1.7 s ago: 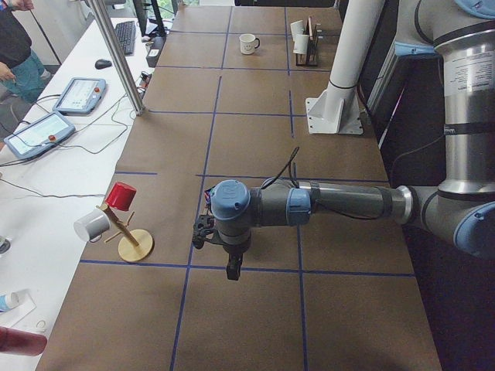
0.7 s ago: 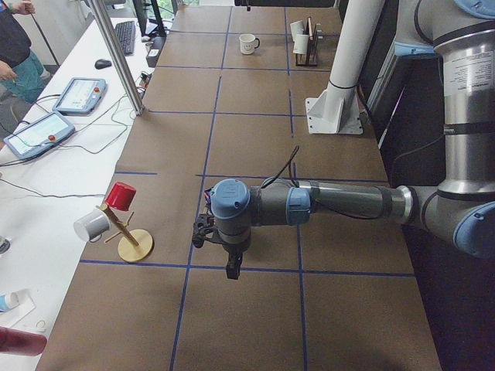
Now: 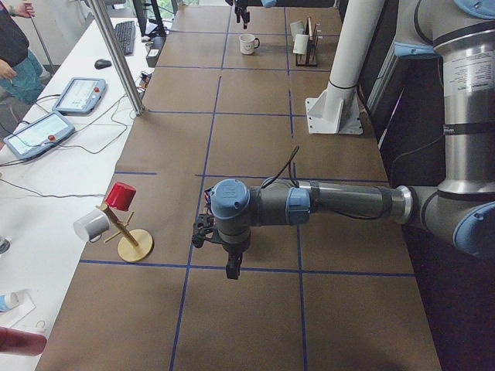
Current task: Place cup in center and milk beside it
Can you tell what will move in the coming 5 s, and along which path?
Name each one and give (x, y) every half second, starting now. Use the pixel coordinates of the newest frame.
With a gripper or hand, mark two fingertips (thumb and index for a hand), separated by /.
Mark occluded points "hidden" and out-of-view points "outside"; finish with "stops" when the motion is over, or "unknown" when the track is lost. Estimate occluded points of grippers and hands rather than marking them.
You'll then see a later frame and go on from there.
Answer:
white mug with dark handle: (248, 44) (248, 44) (248, 44) (245, 46) (237, 49) (230, 52) (229, 69) (227, 87) (227, 97) stops
human hand on the left: (16, 73)/(13, 79) (24, 63)/(20, 69) (28, 53)/(25, 61) (29, 48)/(26, 57) outside outside outside outside outside outside outside
robot's right gripper: (243, 34)/(237, 28) (244, 43)/(239, 37) (245, 47)/(241, 42) (244, 46)/(243, 46) (240, 46)/(240, 46) (228, 53)/(228, 53) (224, 76)/(224, 75) (226, 92)/(226, 92) (226, 97)/(226, 96) (226, 99)/(226, 97) (225, 101)/(226, 93)

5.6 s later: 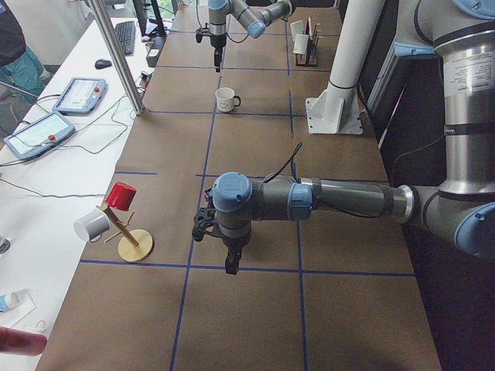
blue and white milk carton: (220, 206) hidden hidden (220, 206) (220, 206) (220, 206) (220, 206) (220, 206) (220, 206) (216, 199) (210, 176)
robot's left gripper: (235, 269)/(241, 241) (223, 261)/(231, 234) (207, 251)/(218, 225) (205, 240)/(216, 214) (203, 217)/(208, 191) (216, 203)/(212, 181) (219, 203)/(215, 182) (220, 204)/(216, 184) (221, 208)/(218, 187) (219, 205)/(217, 193) (203, 172)/(203, 164)
robot's right gripper: (218, 75)/(219, 66) (209, 42)/(208, 34) (223, 18)/(220, 11) (252, 9)/(250, 3) (257, 10)/(255, 3) stops

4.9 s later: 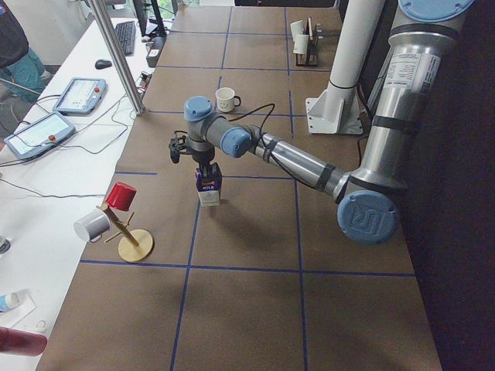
blue and white milk carton: (209, 185) (212, 145) (216, 106) (219, 106) (222, 105) stops
robot's left gripper: (207, 184)/(207, 176) (204, 131)/(205, 125) (214, 100)/(215, 95) (224, 98)/(225, 93) (224, 101)/(226, 93) (215, 97)/(217, 84) (196, 119)/(202, 105) (184, 189)/(196, 169) (214, 251)/(223, 226) (236, 272)/(241, 245) (235, 275)/(241, 248)

